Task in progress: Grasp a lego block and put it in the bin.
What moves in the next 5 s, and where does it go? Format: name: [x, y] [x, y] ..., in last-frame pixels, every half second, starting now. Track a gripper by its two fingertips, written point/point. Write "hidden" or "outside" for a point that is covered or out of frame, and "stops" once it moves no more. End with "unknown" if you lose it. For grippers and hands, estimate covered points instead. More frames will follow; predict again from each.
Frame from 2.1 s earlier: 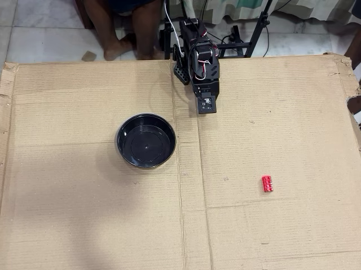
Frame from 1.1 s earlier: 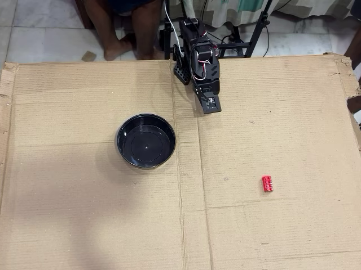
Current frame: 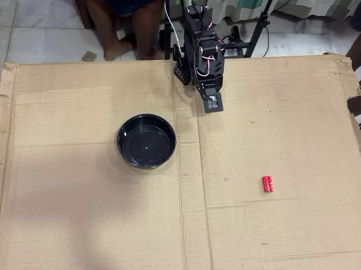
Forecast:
red lego block: [267, 184] [267, 184] [267, 184] [267, 184] [267, 184] [267, 184] [267, 184] [267, 184] [265, 183] [262, 182] [258, 181]
gripper: [209, 104]/[209, 104] [217, 120]/[217, 120] [232, 132]/[232, 132] [247, 143]/[246, 144] [261, 155]/[248, 158] [275, 167]/[262, 171] [284, 178]/[271, 183] [277, 182]/[265, 187] [274, 184]/[262, 188] [272, 185]/[266, 187] [267, 183]/[261, 184]

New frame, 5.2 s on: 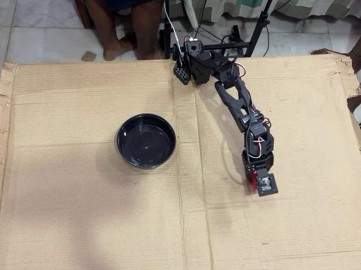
red lego block: [257, 181] hidden [209, 162] [192, 148] [170, 139] [163, 140] [161, 142] [159, 145] stops
gripper: [262, 182]/[256, 184] [242, 177]/[236, 177] [220, 166]/[213, 166] [197, 152]/[190, 150] [175, 144]/[169, 141] [158, 137]/[153, 133] [154, 135]/[147, 130] [158, 137]/[145, 128] [182, 143]/[167, 138] [207, 142]/[190, 140] [214, 124]/[198, 124]

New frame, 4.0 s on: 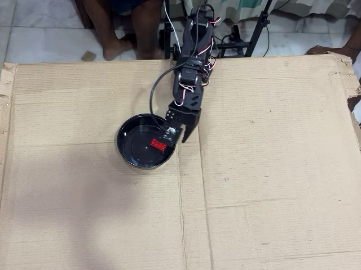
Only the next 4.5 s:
gripper: [182, 143]/[167, 138] [207, 142]/[190, 140] [214, 124]/[198, 124] [212, 118]/[196, 118] [210, 120]/[195, 121] [207, 117]/[193, 117] [205, 113]/[191, 112] [205, 113]/[199, 112] [205, 112]/[205, 112] [205, 112]/[205, 112]

